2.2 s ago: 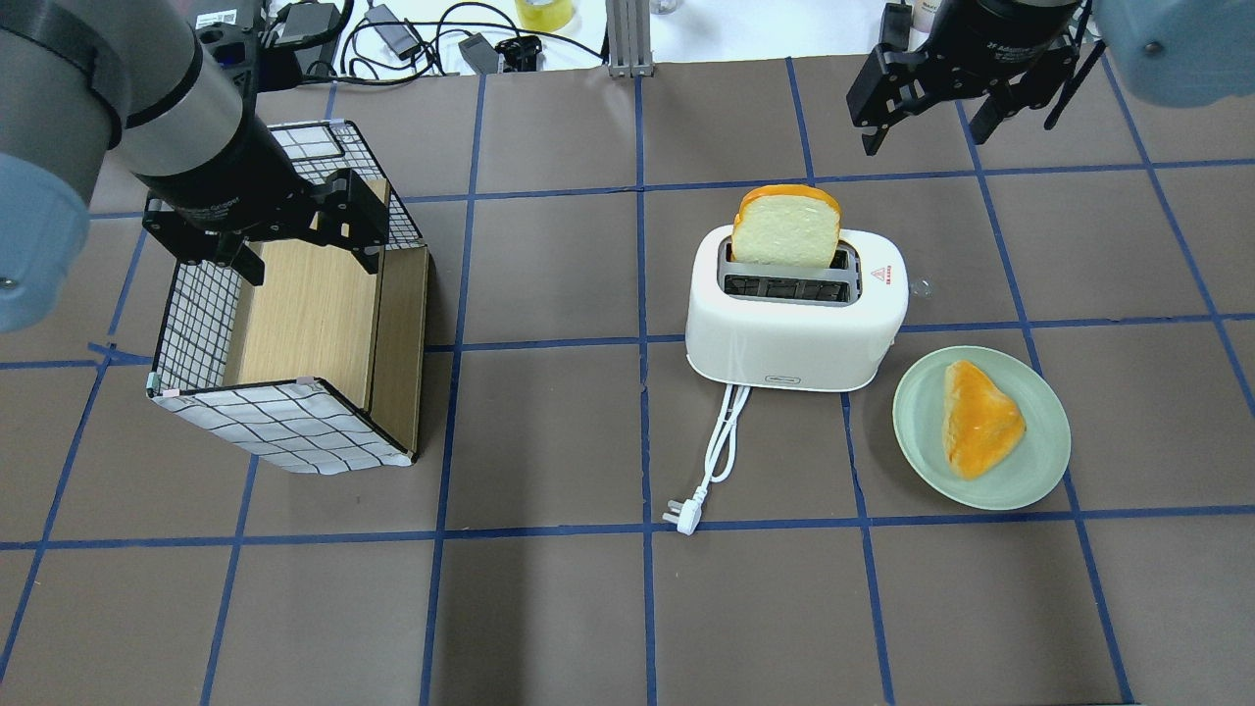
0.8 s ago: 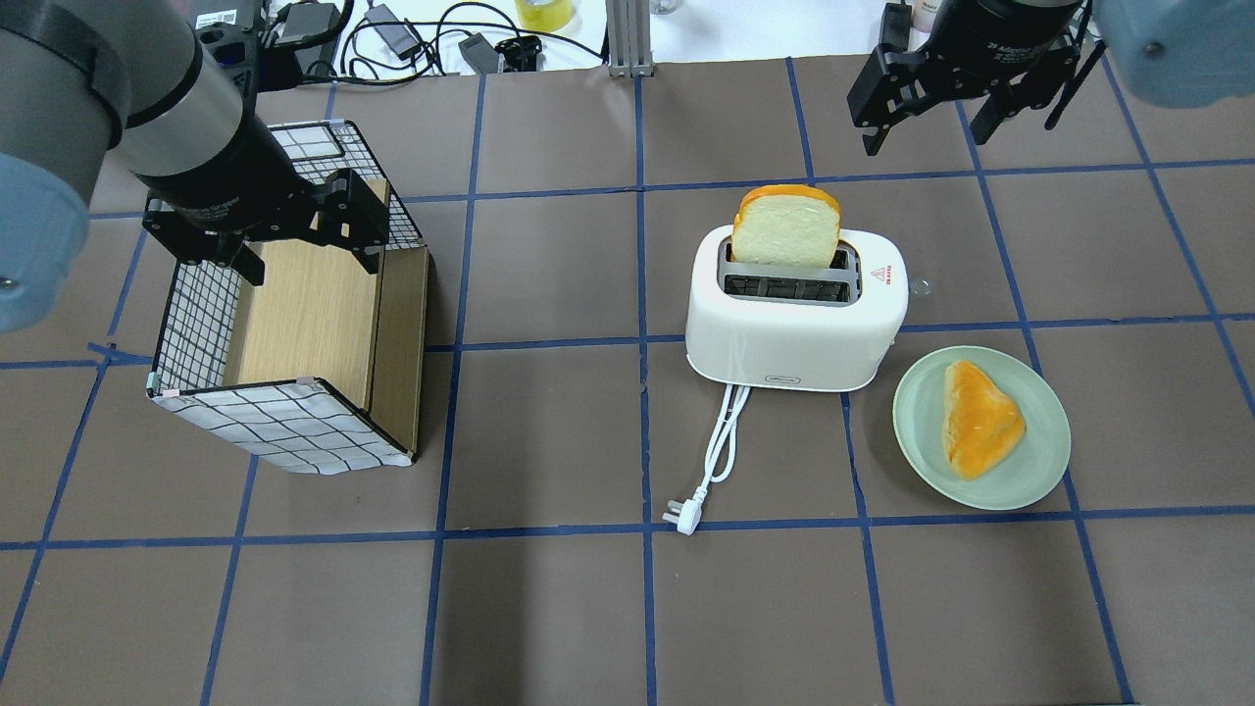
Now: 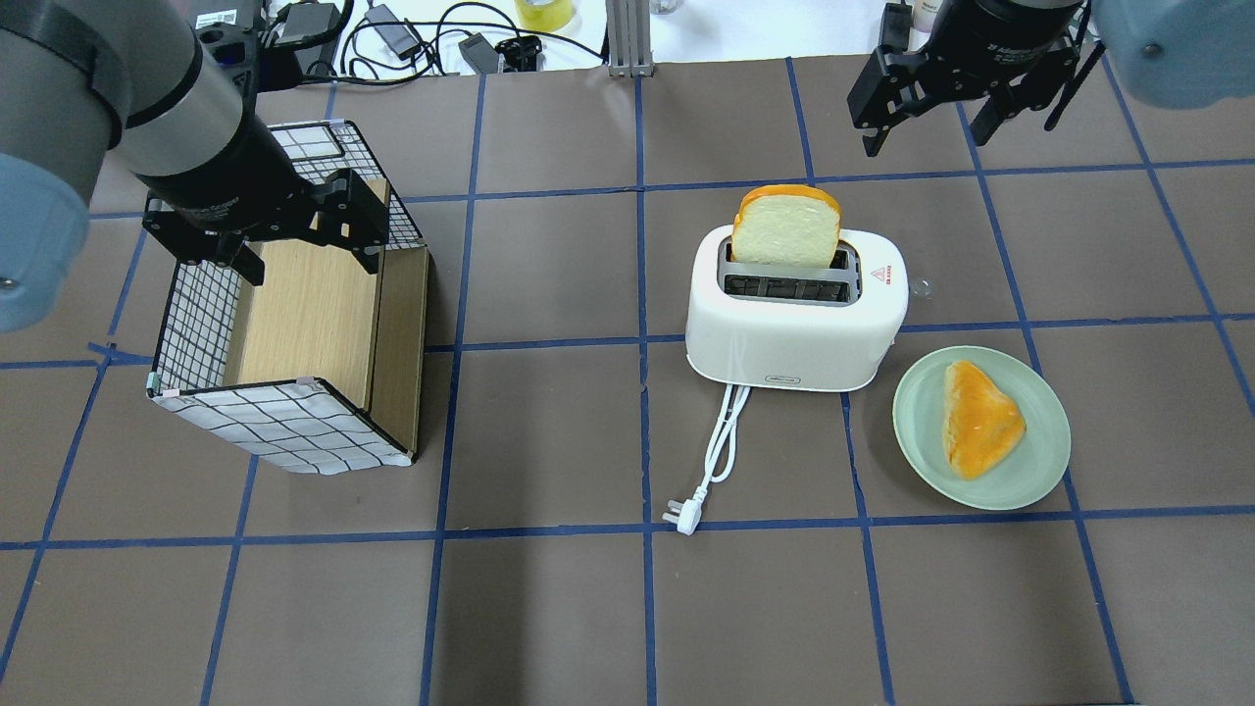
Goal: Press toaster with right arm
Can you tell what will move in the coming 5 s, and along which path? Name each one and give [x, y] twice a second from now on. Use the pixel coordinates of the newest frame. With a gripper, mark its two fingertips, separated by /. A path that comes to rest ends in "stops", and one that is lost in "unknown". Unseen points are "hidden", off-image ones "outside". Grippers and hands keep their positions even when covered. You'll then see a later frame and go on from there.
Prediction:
robot's right gripper: [872, 148]/[972, 138] [872, 149]/[971, 140] [875, 149]/[974, 139] [938, 143]/[1026, 131] [980, 198]/[1010, 197] [991, 257]/[991, 257] [957, 267]/[957, 267] [975, 264]/[975, 264] [975, 258]/[975, 258] [946, 268]/[946, 268] [921, 287]/[921, 287]

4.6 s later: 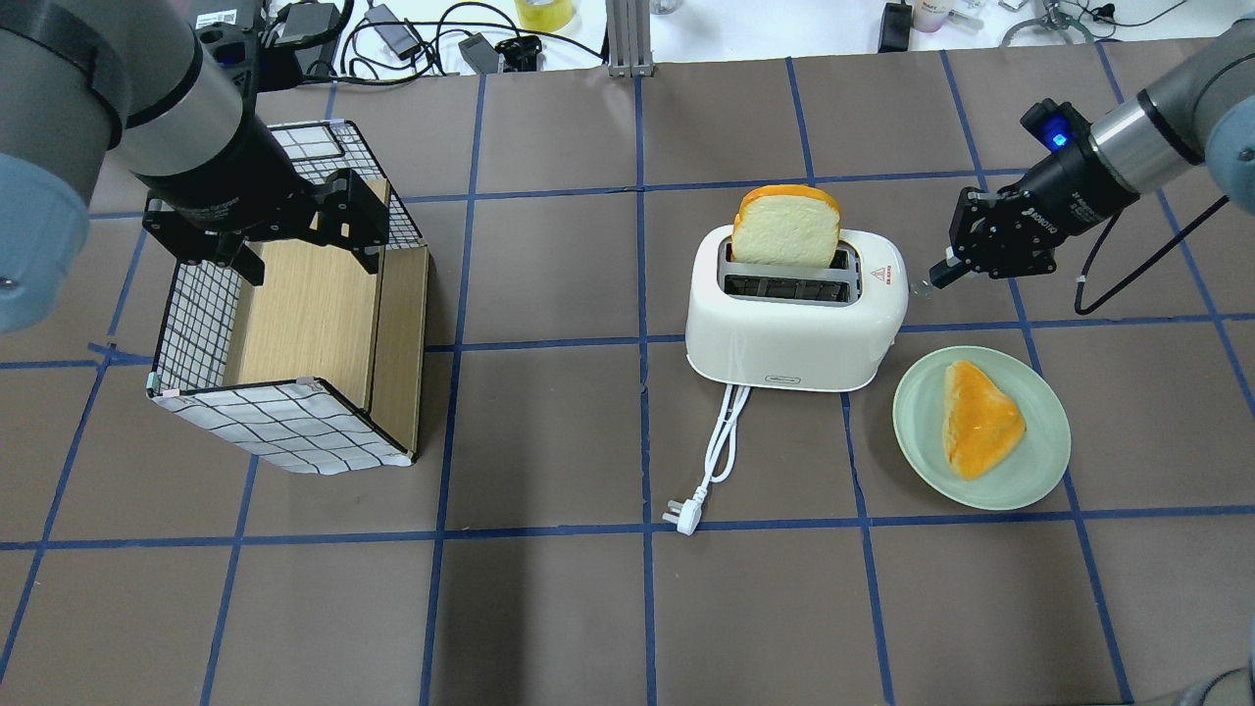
white bread slice: [786, 229] [786, 234] [786, 242] [788, 251] [789, 263] [791, 265] [788, 243] [784, 229] stops
robot's right gripper: [936, 277]/[936, 277] [918, 287]/[918, 287] [916, 289]/[916, 289] [917, 297]/[917, 297] [910, 309]/[911, 309] [916, 309]/[916, 309] [966, 257]/[969, 259] [1012, 217]/[1033, 224] [1016, 155]/[1105, 171] [943, 138]/[1049, 152] [871, 146]/[977, 153]

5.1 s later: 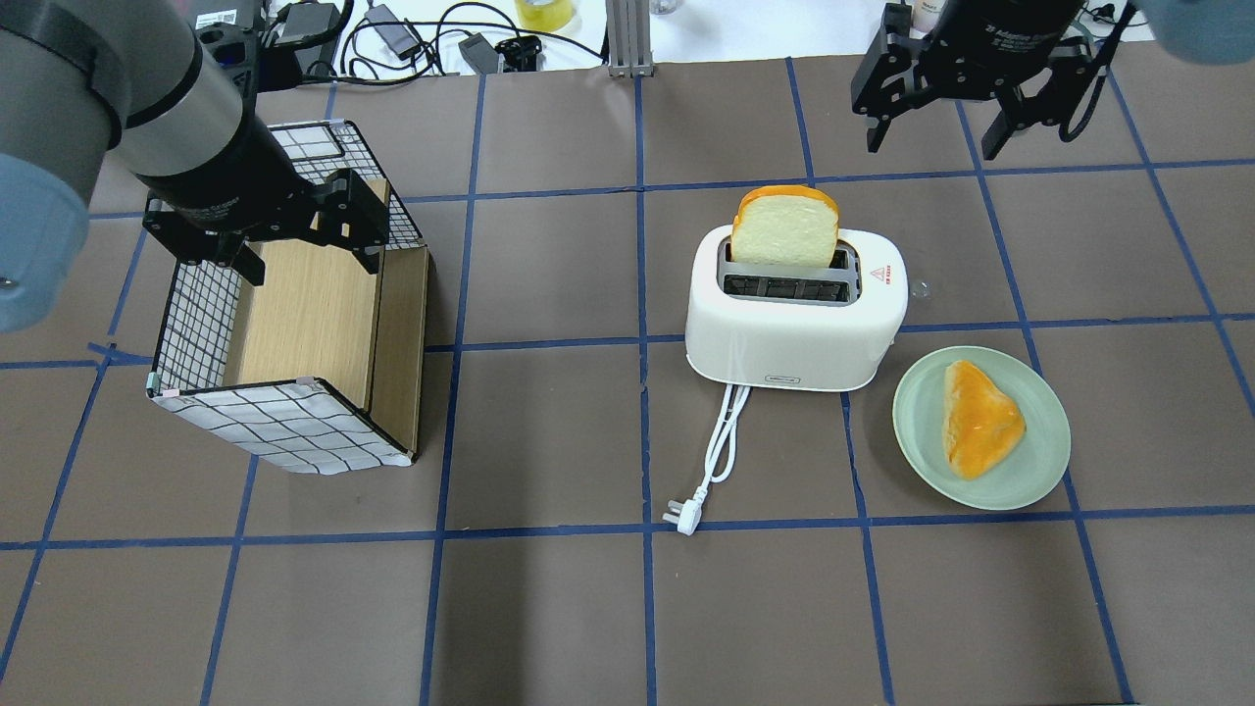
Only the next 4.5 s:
robot's right gripper: [865, 148]/[971, 155] [838, 160]/[943, 162] [860, 157]/[964, 155] [883, 159]/[986, 157] [888, 167]/[991, 166] [903, 162]/[1008, 156] [928, 144]/[1037, 138] [928, 172]/[1036, 167] [897, 174]/[1001, 173] [885, 173]/[990, 174]

